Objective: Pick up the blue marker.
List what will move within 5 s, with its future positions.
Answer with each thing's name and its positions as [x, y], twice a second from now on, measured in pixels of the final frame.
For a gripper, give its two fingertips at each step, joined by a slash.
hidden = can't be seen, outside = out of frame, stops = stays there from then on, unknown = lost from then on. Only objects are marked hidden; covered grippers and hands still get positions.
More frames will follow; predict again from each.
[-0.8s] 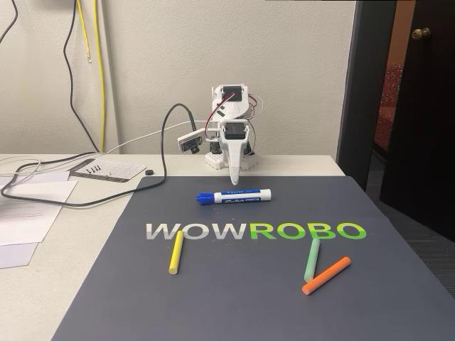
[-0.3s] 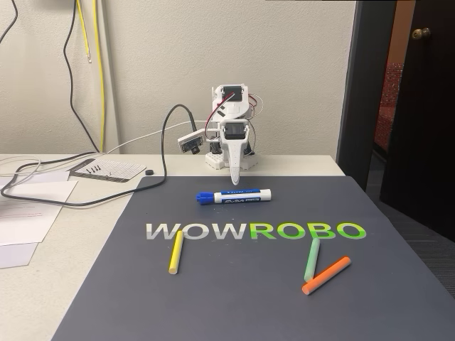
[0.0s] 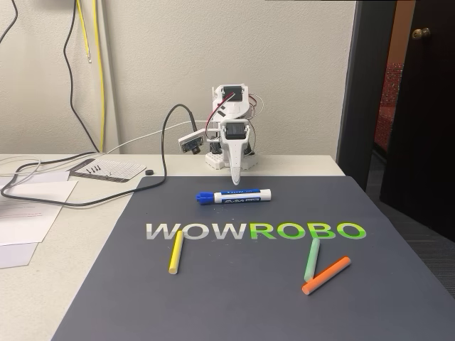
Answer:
gripper: [237, 185]/[237, 185] [237, 185]/[237, 185] [234, 183]/[234, 183] [233, 182]/[234, 182] [234, 185]/[234, 186] [235, 189]/[235, 189] [236, 193]/[236, 198] [238, 196]/[240, 203] [238, 198]/[241, 205] [238, 198]/[239, 202] [239, 198]/[240, 201]

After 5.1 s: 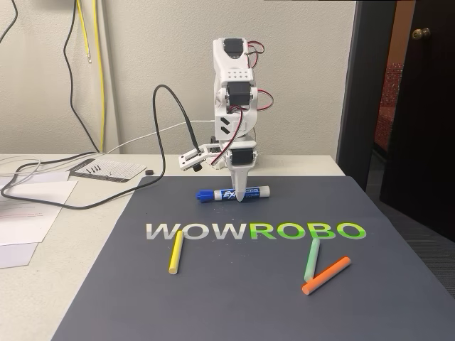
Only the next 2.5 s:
blue marker: [233, 194] [235, 184] [231, 148] [230, 129] [226, 116] [224, 109]
gripper: [239, 198]/[240, 201] [241, 192]/[241, 194] [241, 162]/[241, 158] [236, 141]/[235, 135] [232, 129]/[232, 123] [230, 119]/[229, 113]

